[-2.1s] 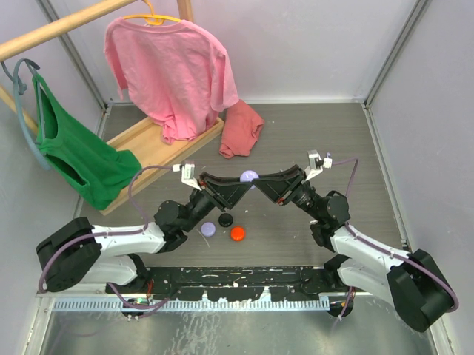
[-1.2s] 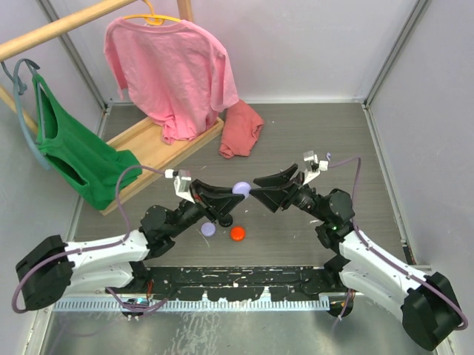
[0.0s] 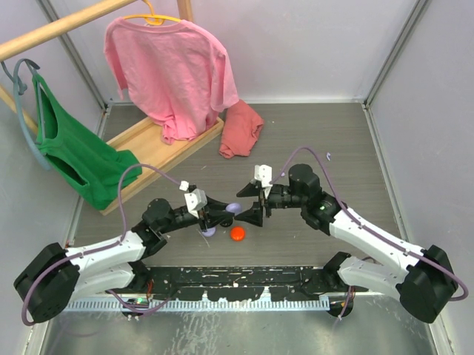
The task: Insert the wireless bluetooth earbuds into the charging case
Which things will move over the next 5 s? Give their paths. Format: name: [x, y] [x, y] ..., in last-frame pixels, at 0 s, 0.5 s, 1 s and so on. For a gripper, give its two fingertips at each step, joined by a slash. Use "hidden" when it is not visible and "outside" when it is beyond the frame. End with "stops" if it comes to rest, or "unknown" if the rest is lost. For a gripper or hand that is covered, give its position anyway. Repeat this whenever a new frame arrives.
purple earbud charging case: [233, 209] [233, 211] [232, 212] [231, 212] [229, 212] [229, 212] [229, 212] [228, 209] [226, 204] [224, 201] [223, 201]
robot's left gripper: [232, 207]/[234, 212] [232, 210]/[233, 216] [231, 210]/[233, 217] [231, 209]/[234, 219] [232, 210]/[233, 218] [232, 211]/[233, 217] [232, 211]/[233, 217] [232, 215]/[233, 221] [227, 206]/[229, 212] [223, 203]/[226, 208] [222, 204]/[225, 209]
robot's right gripper: [234, 216]/[237, 195] [234, 214]/[234, 201] [234, 214]/[233, 207] [233, 212]/[233, 206] [231, 213]/[231, 206] [230, 213]/[230, 206] [232, 212]/[232, 201] [234, 207]/[236, 193] [240, 185]/[252, 169] [267, 171]/[285, 166] [279, 167]/[293, 166]

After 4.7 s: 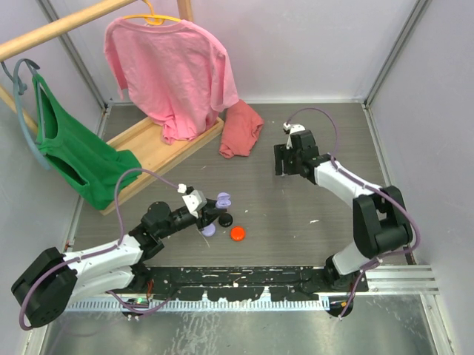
purple earbud: [283, 174] [283, 174] [283, 174] [274, 182] hidden hidden [269, 190] stops
robot's right gripper: [277, 168]/[294, 166] [279, 166]/[289, 165] [278, 170]/[283, 170] [270, 179]/[272, 178] [261, 191]/[267, 188] [267, 191]/[275, 187] [276, 188]/[284, 184] [269, 183]/[279, 179] [265, 186]/[273, 181] [264, 189]/[270, 185] [265, 190]/[270, 187]

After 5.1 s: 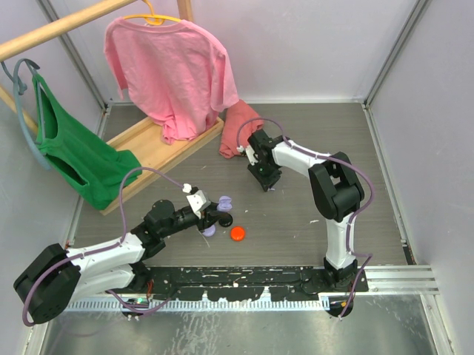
purple earbud charging case: [224, 204] [223, 201] [221, 198] [218, 193] stops
purple earbud: [271, 189] hidden hidden hidden hidden hidden hidden hidden hidden [219, 191] [219, 192]
robot's left gripper: [224, 207]/[226, 212] [224, 207]/[226, 212] [221, 200]/[224, 205] [217, 193]/[220, 198] [218, 191]/[221, 196] stops
robot's right gripper: [266, 190]/[270, 187] [266, 192]/[269, 190] [256, 177]/[260, 176] [240, 173]/[244, 172] [231, 176]/[233, 175] [222, 185]/[224, 184] [219, 188]/[221, 186] [218, 189]/[220, 187] [218, 188]/[220, 187] [219, 188]/[223, 186] [223, 191]/[232, 188]

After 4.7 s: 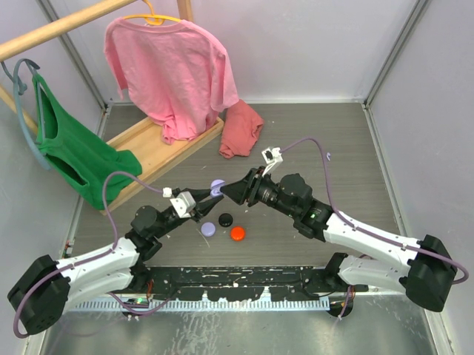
purple earbud: [328, 156] [328, 156] [328, 156] hidden hidden [328, 156] [328, 157] [323, 164] [293, 181] [281, 197] [268, 213]
robot's left gripper: [219, 189]/[222, 194] [219, 191]/[223, 196] [218, 194]/[221, 199] [216, 194]/[220, 199] [216, 195]/[220, 200] stops
robot's right gripper: [221, 188]/[227, 186] [226, 187]/[241, 181] [254, 165]/[275, 161] [293, 154]/[314, 156] [322, 146]/[337, 150] [328, 151]/[336, 153] [326, 154]/[331, 155] [322, 161]/[326, 162] [289, 178]/[293, 178] [268, 200]/[272, 200] [263, 211]/[269, 210]

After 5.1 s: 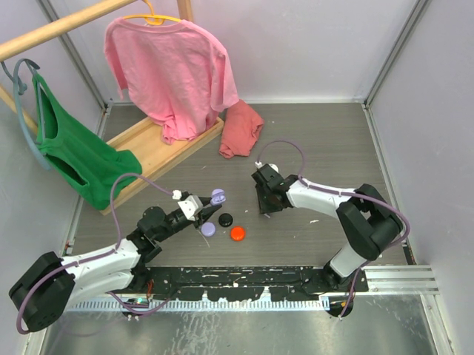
purple earbud charging case: [218, 197] [218, 197] [218, 197] [218, 197] [218, 197] [218, 197] [218, 197] [218, 197] [217, 190] [216, 186] [216, 184]
purple earbud: [220, 198] [220, 198] [220, 198] [220, 199] [220, 199] [220, 199] [221, 199] [220, 198] [219, 191] [218, 188] [218, 186]
purple earbud: [267, 215] [267, 214] [267, 214] [267, 214] [267, 214] [266, 213] [265, 212] [260, 195] hidden hidden hidden
robot's left gripper: [217, 199]/[221, 204] [217, 199]/[221, 204] [217, 199]/[221, 204] [218, 199]/[221, 204] [218, 199]/[221, 204] [218, 200]/[221, 204] [218, 200]/[221, 205] [218, 199]/[221, 204] [216, 191]/[220, 196] [217, 185]/[221, 190] [218, 185]/[222, 190]
robot's right gripper: [263, 211]/[269, 210] [261, 211]/[268, 209] [262, 213]/[269, 210] [262, 215]/[269, 212] [262, 214]/[268, 212] [262, 212]/[268, 210] [263, 211]/[267, 210] [255, 190]/[259, 189] [244, 170]/[248, 169] [224, 177]/[226, 176] [217, 176]/[219, 175]

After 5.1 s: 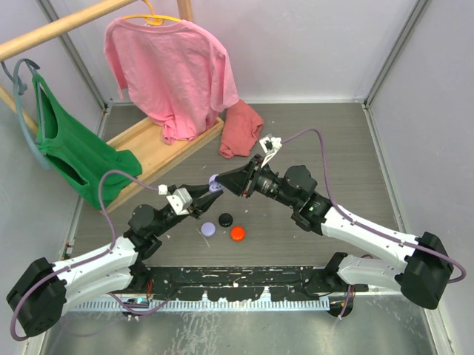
robot's right gripper: [216, 177]/[218, 175] [215, 179]/[217, 178] [215, 180]/[218, 178] [216, 181]/[219, 179] [216, 180]/[220, 179] [216, 180]/[220, 179] [216, 180]/[219, 180] [214, 186]/[220, 185] [217, 186]/[229, 180] [211, 197]/[222, 187] [209, 200]/[218, 190]

